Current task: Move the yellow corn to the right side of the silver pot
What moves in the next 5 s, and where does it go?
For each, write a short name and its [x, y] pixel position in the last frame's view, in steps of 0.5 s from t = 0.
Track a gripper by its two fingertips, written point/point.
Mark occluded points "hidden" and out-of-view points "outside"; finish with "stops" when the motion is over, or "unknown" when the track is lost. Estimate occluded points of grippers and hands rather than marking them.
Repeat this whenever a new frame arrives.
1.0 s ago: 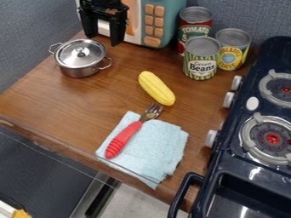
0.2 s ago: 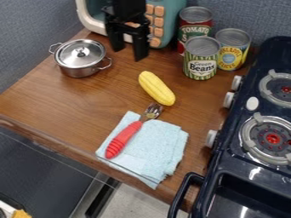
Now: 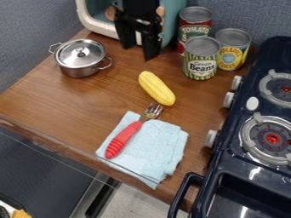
yellow corn: [157, 88] [157, 88] [157, 88] [157, 88] [157, 88] [158, 88] [161, 86] [151, 76] [119, 50] [97, 45] [89, 46]
black robot gripper: [128, 49]/[150, 61] [127, 54]/[150, 67] [134, 58]/[158, 71] [136, 70]/[165, 74] [135, 79]/[163, 67] [146, 86]/[171, 76] [148, 92]/[171, 84] [139, 83]/[161, 80] [109, 55]/[133, 57] [89, 47]/[110, 55] [81, 47]/[102, 56]

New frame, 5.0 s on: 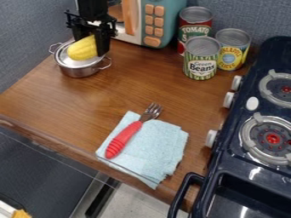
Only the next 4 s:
yellow corn: [89, 46] [89, 62] [88, 67] [94, 74] [98, 80] [99, 86] [99, 88] [100, 90] [100, 91]
black robot gripper: [81, 47]/[102, 56] [84, 61]/[104, 70] [85, 66]/[104, 76] [90, 75]/[107, 84] [94, 81]/[110, 90] [93, 82]/[113, 93] [92, 62]/[115, 72] [92, 37]/[116, 45] [91, 22]/[117, 29]

